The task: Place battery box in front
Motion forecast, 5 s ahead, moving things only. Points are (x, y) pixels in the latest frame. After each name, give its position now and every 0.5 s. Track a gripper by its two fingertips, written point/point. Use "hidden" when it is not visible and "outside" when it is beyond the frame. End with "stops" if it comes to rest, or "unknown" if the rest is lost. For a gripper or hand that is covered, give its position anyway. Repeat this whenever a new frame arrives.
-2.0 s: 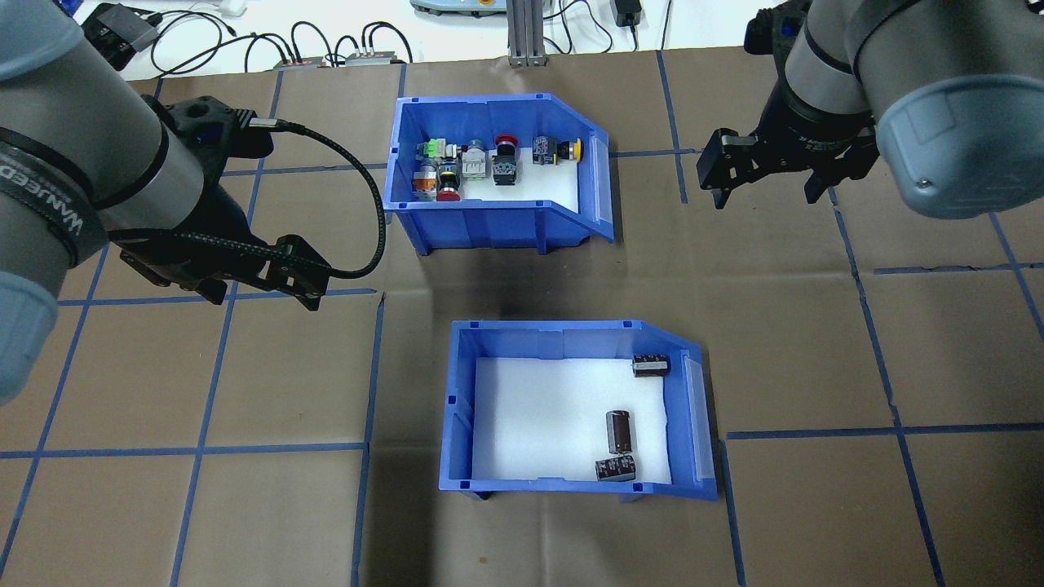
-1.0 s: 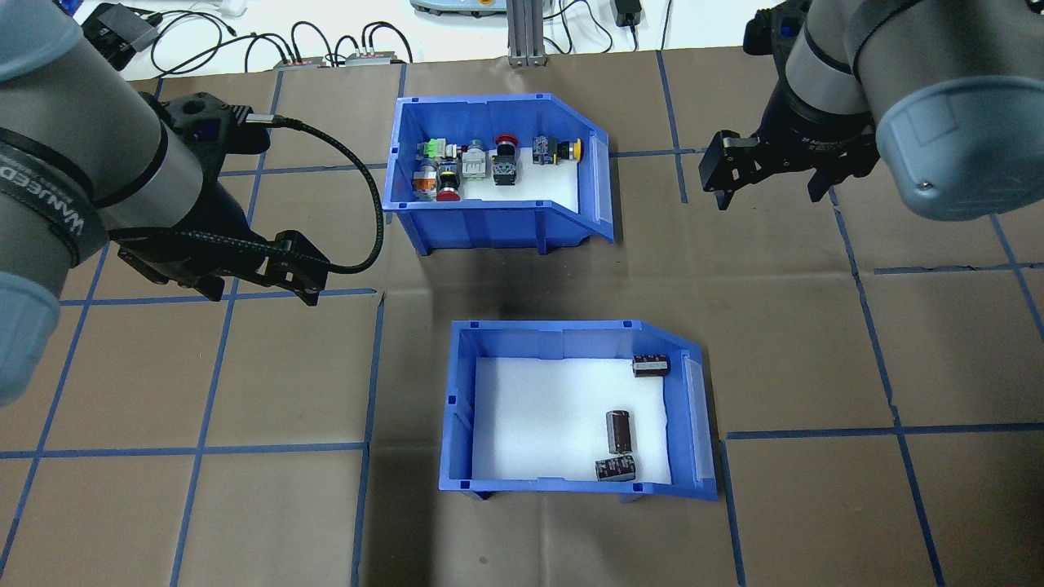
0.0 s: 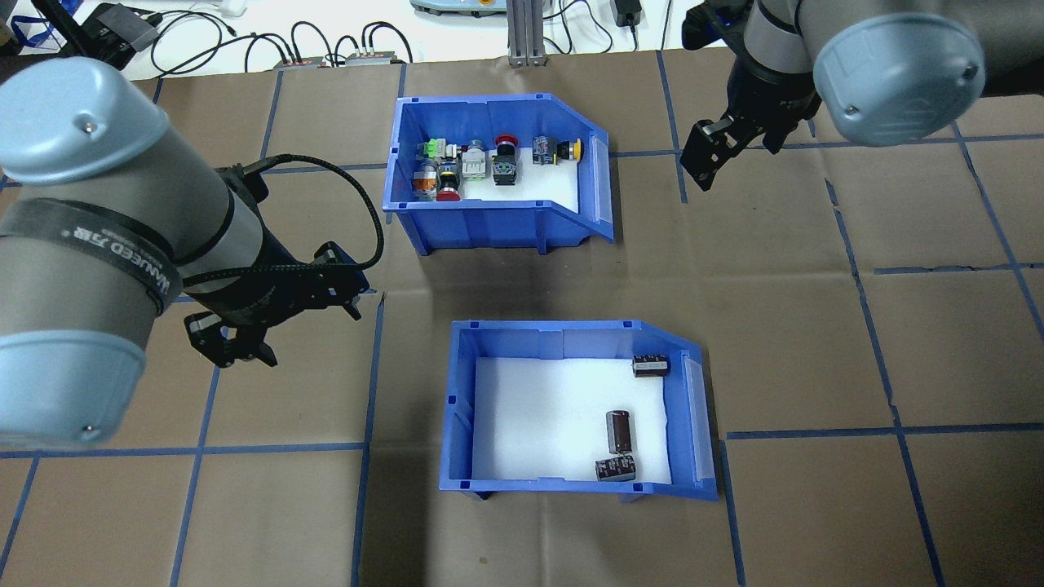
blue bin with push buttons: (499, 173) (499, 173) (499, 173) (499, 173) (499, 173) (500, 175) (515, 167) (594, 131) (705, 108) (767, 121) (825, 159)
blue bin with batteries: (576, 408) (576, 408) (576, 408) (576, 408) (576, 408) (576, 408) (579, 408) (556, 387) (499, 340) (473, 268) (496, 156)
robot's left gripper: (274, 355)/(351, 315) (346, 447)/(400, 379) (425, 502)/(453, 421) (494, 509)/(506, 431) (525, 528)/(535, 452) (554, 491)/(557, 473) (565, 489)/(565, 489) (557, 475)/(557, 475) (469, 417)/(469, 417) (440, 307)/(440, 307) (477, 208)/(477, 208)
robot's right gripper: (702, 185)/(766, 152) (614, 168)/(650, 116) (515, 182)/(529, 124) (467, 226)/(471, 173) (469, 245)/(469, 224) (478, 231)/(478, 228) (488, 212)/(488, 210) (566, 167)/(566, 165) (693, 150)/(693, 148) (790, 171)/(790, 168) (824, 209)/(823, 206)

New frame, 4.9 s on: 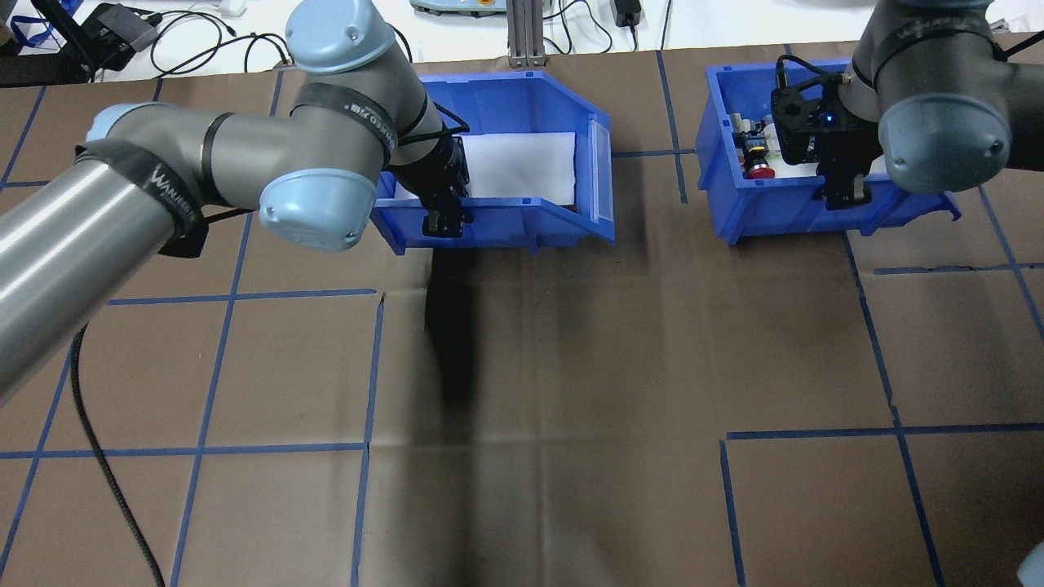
blue bin with push buttons: (822, 152) (834, 186) (825, 218) (820, 242) (822, 279) (796, 301) (736, 323) (661, 335) (613, 338) (589, 342) (589, 344)
blue bin with batteries: (491, 163) (515, 132) (530, 142) (532, 147) (529, 154) stops
robot's left gripper: (469, 221)/(469, 221) (499, 179)/(499, 179) (515, 191)/(515, 191) (518, 197)/(519, 193) (514, 219)/(519, 169) (506, 206)/(511, 153) (463, 184)/(492, 128) (386, 201)/(453, 155) (283, 269)/(371, 249) (232, 286)/(324, 287) (219, 284)/(311, 287)
robot's right gripper: (820, 201)/(820, 199) (837, 236)/(836, 233) (840, 274)/(839, 271) (838, 309)/(836, 306) (834, 345)/(832, 341) (801, 369)/(800, 364) (722, 395)/(721, 390) (639, 409)/(639, 404) (582, 411)/(582, 400) (564, 444)/(562, 374) (573, 427)/(574, 355)

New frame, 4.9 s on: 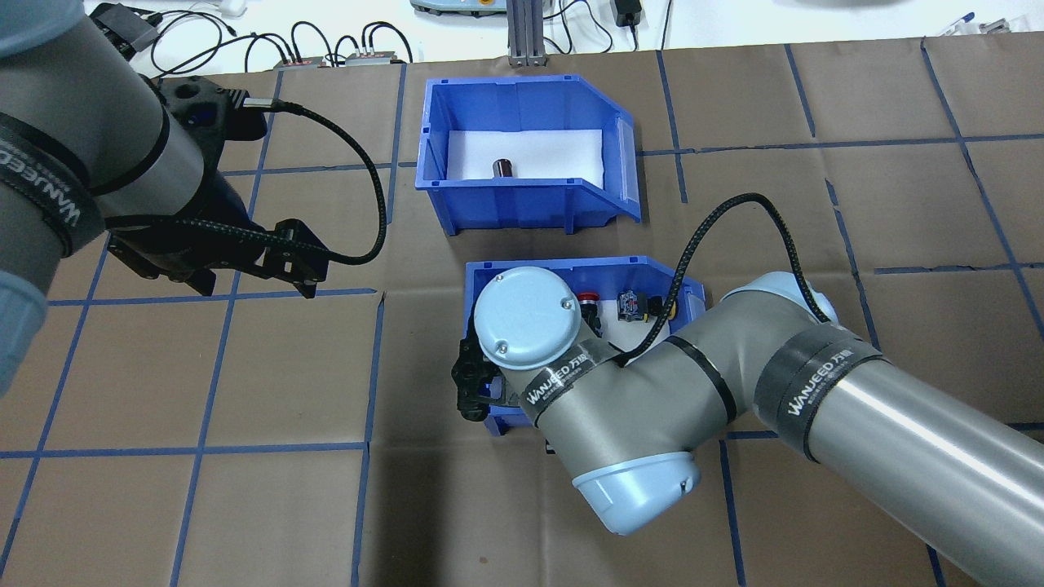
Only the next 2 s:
robot's left gripper: (217, 285)/(310, 287) (211, 279)/(301, 285) (206, 274)/(292, 279) (196, 274)/(286, 277) (195, 281)/(286, 281)
robot's right gripper: (569, 434)/(569, 363) (615, 377)/(627, 306) (661, 309)/(711, 259) (709, 229)/(789, 214) (718, 191)/(803, 190)

